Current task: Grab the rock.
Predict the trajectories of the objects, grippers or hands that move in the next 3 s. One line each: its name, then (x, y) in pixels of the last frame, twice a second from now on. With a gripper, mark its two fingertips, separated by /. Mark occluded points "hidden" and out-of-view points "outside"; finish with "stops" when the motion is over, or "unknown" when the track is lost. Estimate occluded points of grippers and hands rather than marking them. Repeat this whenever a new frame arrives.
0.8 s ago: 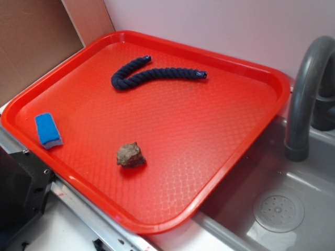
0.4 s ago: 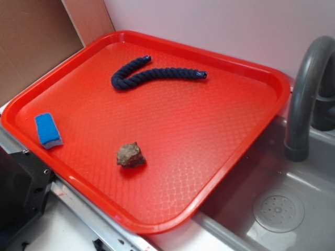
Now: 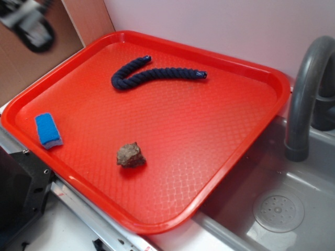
brown rock: (131, 155) (131, 155) (131, 155) (131, 155) (130, 155) (125, 151) (115, 140)
black robot gripper: (44, 49)/(25, 11) (114, 113)/(92, 68) (126, 145)/(104, 97) (137, 178)/(115, 127) (141, 180)/(122, 140) (139, 172)/(124, 142) (129, 161)/(114, 131)

